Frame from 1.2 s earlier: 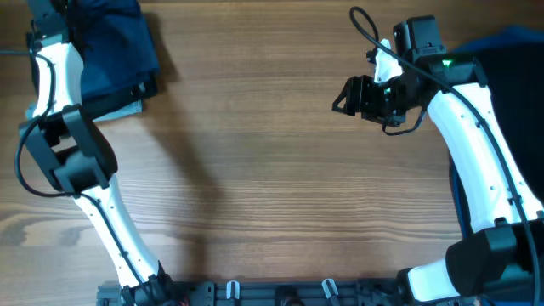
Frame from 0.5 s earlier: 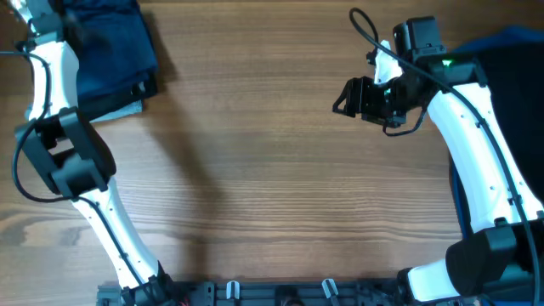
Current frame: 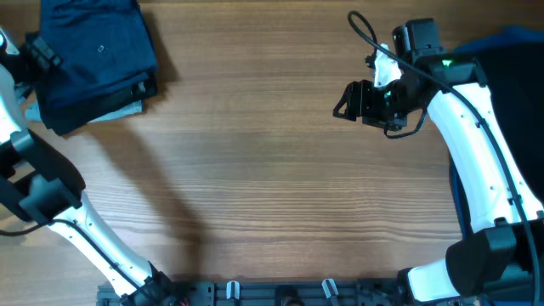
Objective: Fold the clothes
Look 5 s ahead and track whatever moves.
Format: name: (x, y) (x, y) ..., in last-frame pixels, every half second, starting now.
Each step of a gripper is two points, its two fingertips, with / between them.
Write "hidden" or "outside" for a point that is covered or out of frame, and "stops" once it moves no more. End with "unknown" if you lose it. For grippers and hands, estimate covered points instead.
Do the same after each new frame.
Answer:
folded blue shorts: (96, 45) (96, 45) (96, 46) (94, 47) (92, 49) (89, 51) (90, 51) (91, 52) stops
robot's left gripper: (34, 84)/(61, 59) (52, 92)/(77, 70) (53, 103)/(75, 83) (67, 96)/(67, 96) (57, 96)/(57, 96) (48, 101)/(48, 101) (30, 100)/(44, 80) outside (57, 22)/(57, 22) (92, 5)/(96, 3) outside
robot's right gripper: (336, 113)/(363, 120) (336, 115)/(363, 122) (334, 116)/(361, 122) (334, 117)/(361, 122) (334, 117)/(361, 122) (334, 116)/(361, 122) (333, 112)/(360, 118) (333, 112)/(361, 117) (334, 114)/(363, 121) (334, 114)/(363, 120) (335, 110)/(374, 122)

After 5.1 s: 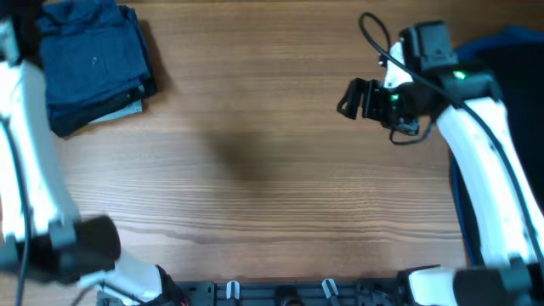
robot's left gripper: outside (72, 46)/(125, 34) (145, 108)/(188, 105) (158, 114)/(196, 106) (157, 112)/(196, 104) (157, 112)/(196, 105) (157, 112)/(196, 105) (157, 112)/(196, 105) (159, 108)/(197, 102) (168, 157)/(207, 164) (157, 161)/(199, 167)
robot's right gripper: (341, 109)/(381, 120) (408, 200)/(457, 209) (435, 195)/(470, 223) (437, 195)/(469, 225) (437, 195)/(469, 225) (421, 153)/(458, 167) (384, 156)/(428, 149) (383, 159)/(427, 154) stops

